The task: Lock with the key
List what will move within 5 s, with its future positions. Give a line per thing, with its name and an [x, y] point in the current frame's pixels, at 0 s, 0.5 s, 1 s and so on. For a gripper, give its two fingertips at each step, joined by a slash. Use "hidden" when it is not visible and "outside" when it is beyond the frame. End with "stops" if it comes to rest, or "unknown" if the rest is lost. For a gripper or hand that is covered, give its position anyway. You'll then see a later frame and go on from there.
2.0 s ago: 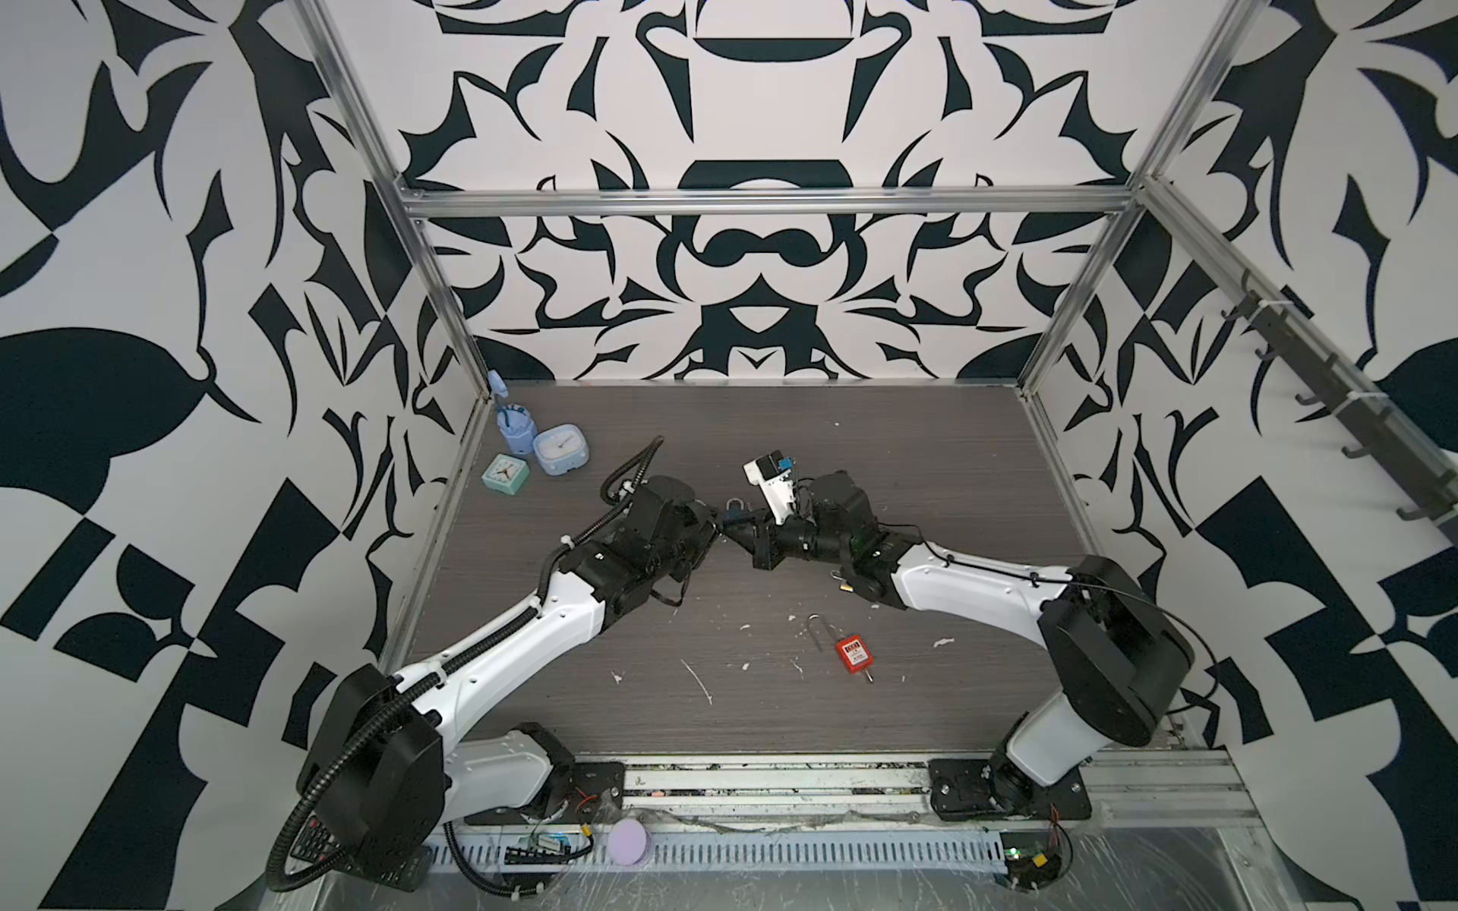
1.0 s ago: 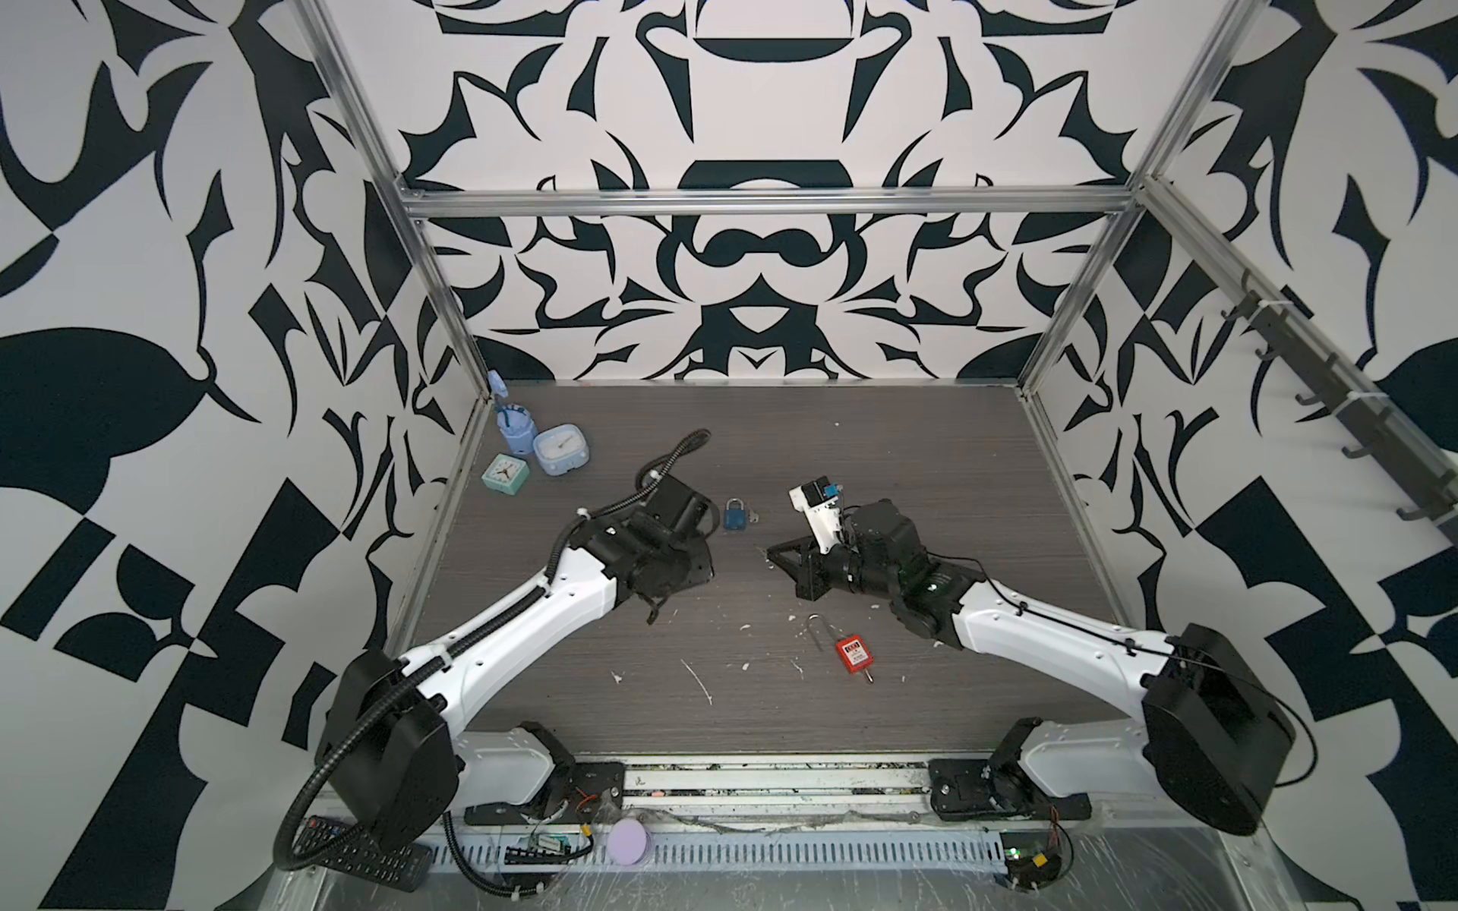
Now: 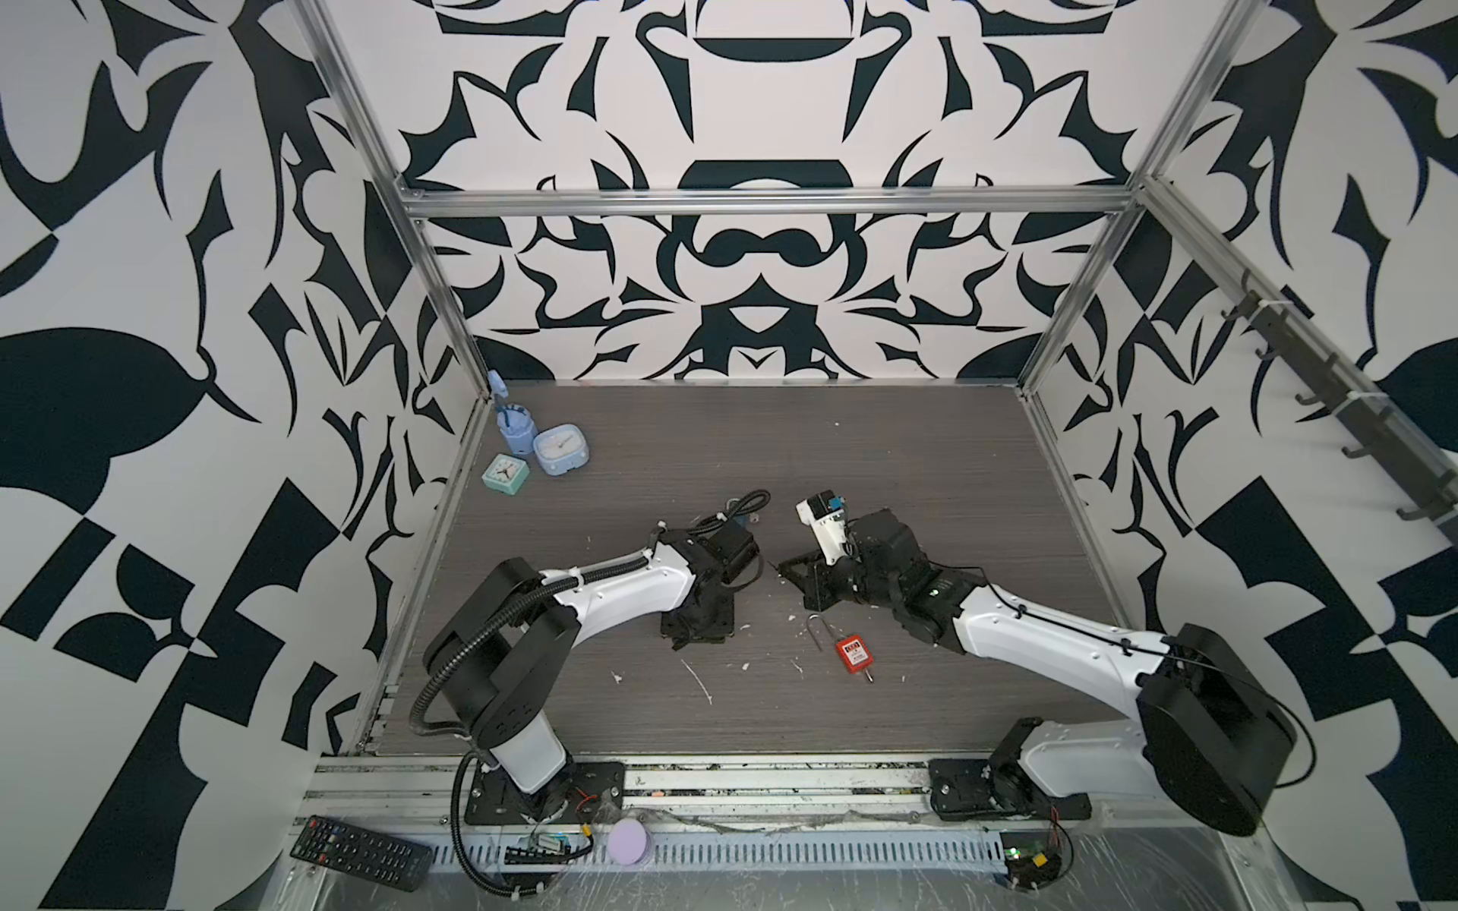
small silver key: [774, 567] [772, 567] [759, 583] [729, 613] [720, 625] [718, 631] [720, 633] [727, 638] [727, 638] hidden hidden
robot's left gripper: [693, 635]/[713, 635] [673, 632]/[725, 635] [621, 542]/[685, 530] [615, 545]/[676, 530] [617, 542]/[679, 527] [616, 542]/[677, 527] [613, 540]/[675, 525] [609, 541]/[670, 520] [677, 568]/[738, 561] [704, 613]/[764, 638] [696, 605]/[757, 628]
robot's right gripper: [780, 568]/[781, 568] [780, 570]/[780, 570] [766, 584]/[766, 584] [739, 618]/[739, 618] [728, 625]/[729, 625] [724, 627]/[727, 627] [717, 626]/[726, 624] [754, 546]/[774, 539] [835, 589]/[861, 585] [842, 658]/[872, 649] [831, 659]/[861, 648]

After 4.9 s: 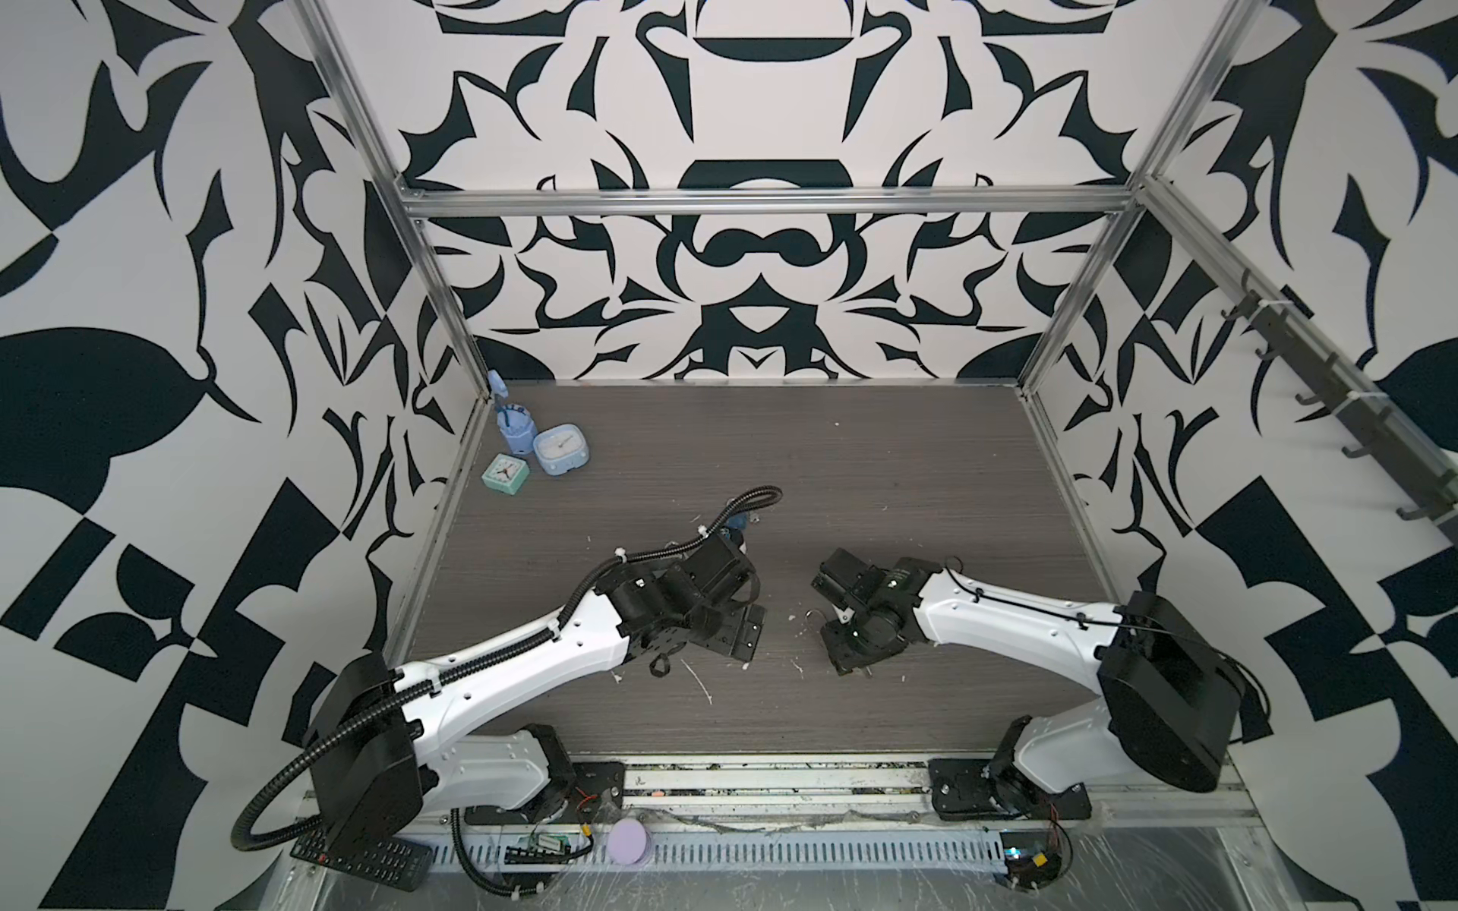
red padlock: hidden hidden [834, 645] [834, 645] [834, 645] [834, 645] hidden hidden hidden hidden [786, 604]
robot's left gripper: [696, 606]/[756, 629] [694, 603]/[755, 626] [703, 600]/[767, 612] [760, 651]/[824, 641] [802, 650]/[854, 633] [815, 652]/[849, 640] [823, 650]/[846, 643] [793, 531]/[816, 548] [781, 589]/[785, 619] [780, 580]/[784, 609] [778, 579]/[783, 607]
robot's right gripper: [833, 660]/[863, 649] [797, 657]/[826, 647] [830, 606]/[864, 600] [882, 615]/[944, 615] [917, 613]/[984, 628] [919, 609]/[984, 625] [915, 606]/[980, 622] [932, 520]/[999, 534] [841, 534]/[890, 516] [822, 573]/[851, 560] [815, 580]/[828, 576]

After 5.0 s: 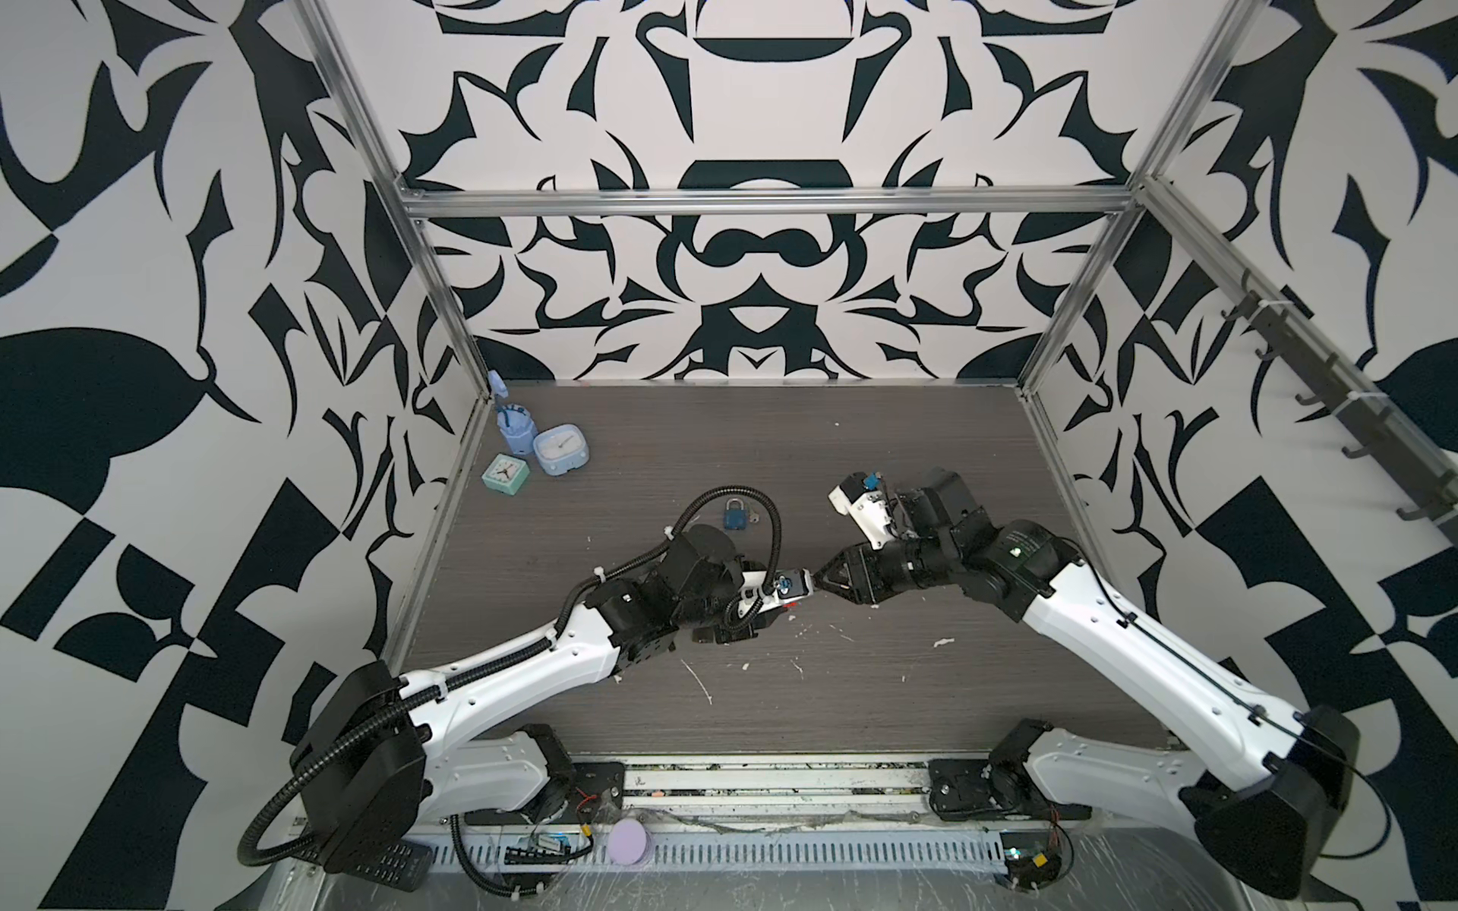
red padlock: [786, 604] hidden hidden hidden [782, 551] [765, 476] [765, 455] [767, 464] stops
robot's left gripper: [778, 579]/[783, 607] [774, 572]/[780, 600] [772, 564]/[779, 591] [772, 563]/[781, 590] [770, 538]/[786, 561] [754, 467]/[777, 472] [754, 446]/[774, 446] [758, 465]/[777, 465] stops
robot's right gripper: [815, 580]/[828, 576] [809, 573]/[810, 573] [797, 567]/[797, 567] [795, 562]/[797, 562] [839, 504]/[867, 495] [829, 534]/[855, 524] [781, 533]/[793, 516] [776, 516]/[787, 496] [769, 505]/[774, 496] stops

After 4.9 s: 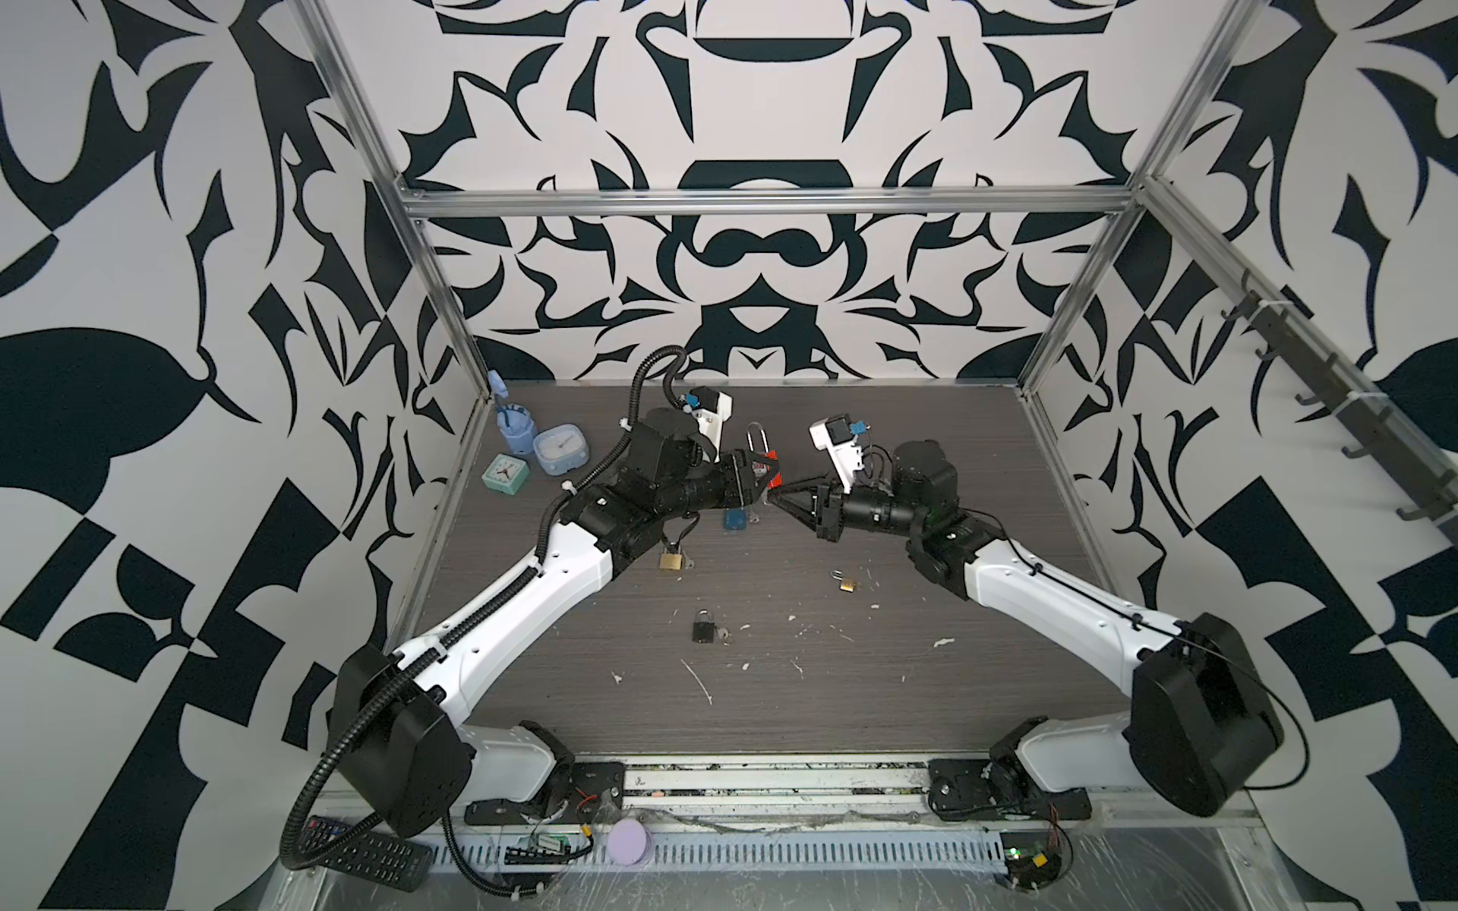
red padlock: [765, 467] [760, 470] [755, 472] [753, 474] [752, 474] [751, 478] [731, 461] [704, 426] hidden hidden hidden
key of red padlock: [772, 499] [767, 500] [761, 502] [758, 503] [756, 503] [755, 508] [760, 529] [810, 535] [885, 518] stops
robot's left gripper: [755, 468]/[776, 466] [748, 471]/[769, 466] [744, 474]/[766, 469] [741, 475]/[764, 470] [740, 474]/[761, 469] [736, 473]/[759, 467] [685, 434]/[706, 423] [731, 431]/[756, 428] [808, 480]/[830, 486] [812, 499]/[832, 508] [808, 507]/[826, 520]
robot's right gripper: [769, 495]/[771, 492] [763, 497]/[766, 495] [757, 504]/[762, 499] [752, 503]/[756, 500] [751, 501]/[752, 501] [751, 503]/[752, 502] [759, 575]/[760, 574] [813, 533]/[813, 533] [887, 536]/[887, 536] stops

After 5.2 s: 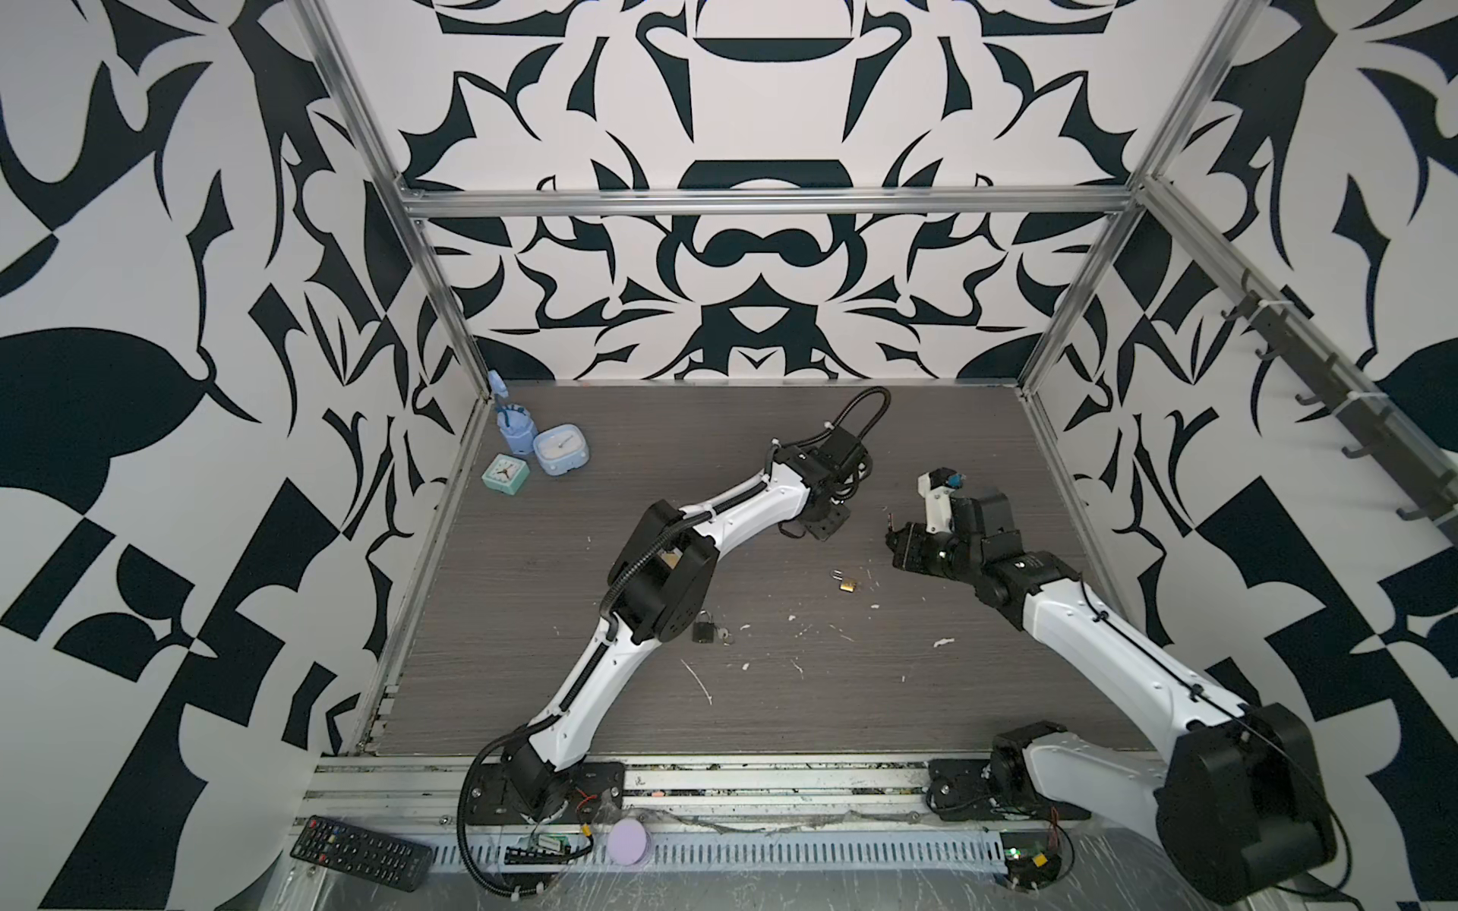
key of red padlock: [889, 522] [886, 524] [885, 525] [872, 530] [854, 535] [838, 539] [834, 535] [834, 535] [834, 535] [834, 535] hidden
robot's left gripper: [810, 508]/[826, 523] [814, 505]/[828, 522] [790, 491]/[826, 527] [710, 409]/[772, 443] [681, 468]/[740, 496] [682, 467]/[741, 495] [679, 466]/[738, 493] [677, 465]/[737, 492] [640, 459]/[708, 473] [657, 553]/[715, 563] [676, 571]/[732, 577]
robot's right gripper: [889, 539]/[889, 540] [887, 539]/[888, 540] [887, 540]/[887, 540] [866, 554]/[866, 554] [849, 540]/[849, 541] [839, 541]/[840, 541] [835, 535]/[839, 537] [832, 521]/[854, 534] [855, 507]/[900, 516] [839, 565]/[880, 565] [817, 580]/[853, 569]

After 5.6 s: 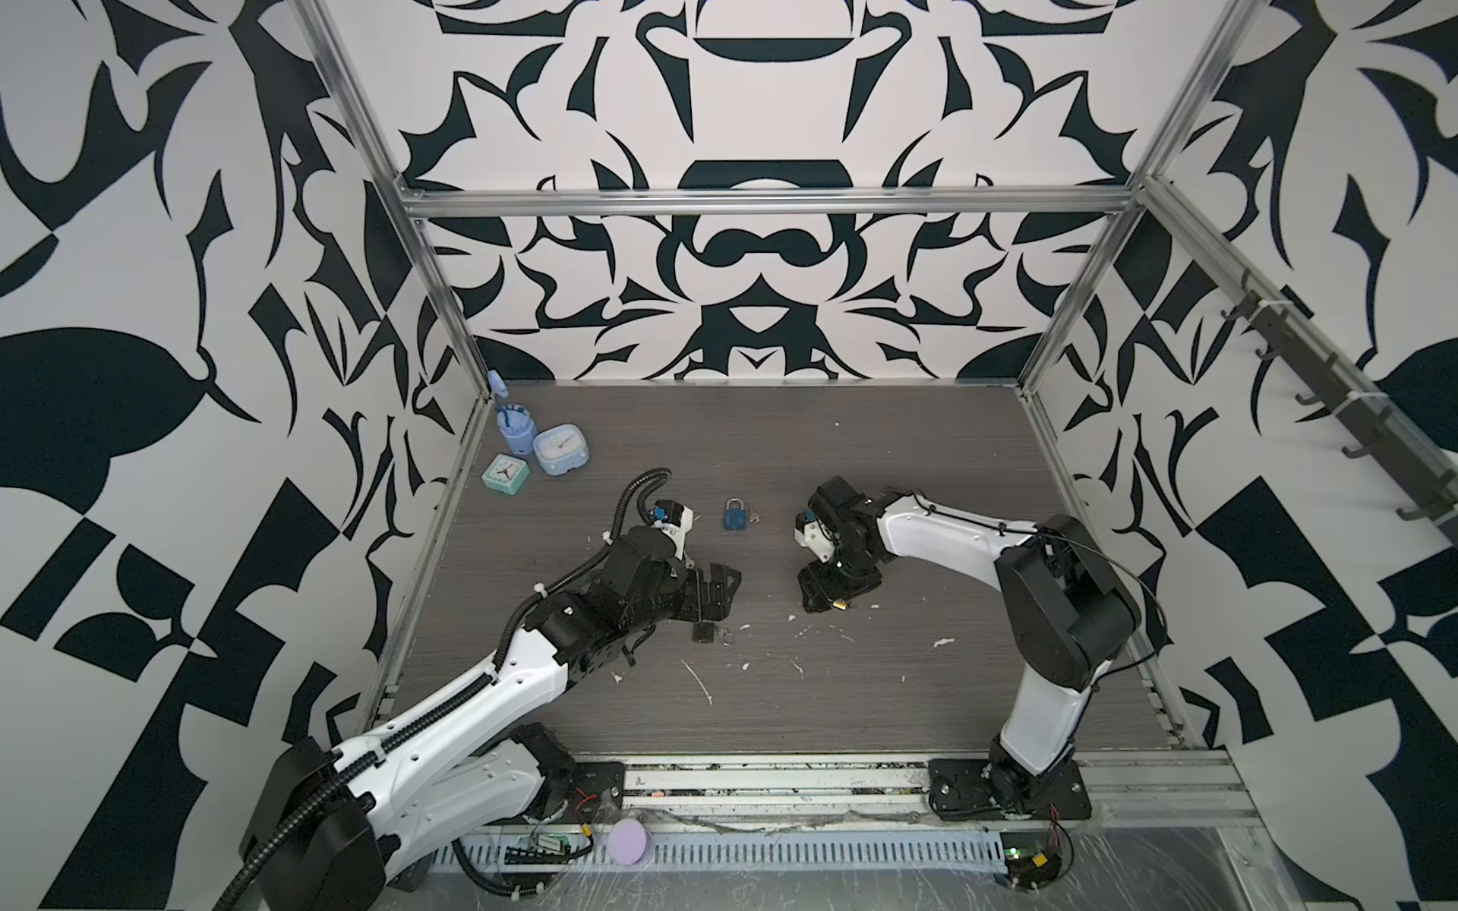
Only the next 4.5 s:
small brass padlock: [841, 604] hidden [820, 624] hidden hidden hidden hidden hidden hidden [813, 642]
robot's left gripper: [683, 572]/[739, 578] [682, 572]/[737, 576] [692, 568]/[749, 578] [685, 578]/[743, 590] [686, 578]/[743, 589] [683, 578]/[741, 589] [675, 581]/[733, 593] [665, 585]/[723, 596] stops
robot's right gripper: [807, 609]/[840, 595] [775, 632]/[807, 620] [804, 607]/[840, 598] [806, 626]/[844, 612] [793, 635]/[830, 620] [789, 648]/[823, 633] [781, 671]/[814, 656] [776, 658]/[809, 640] [773, 671]/[805, 655] [756, 652]/[788, 636]

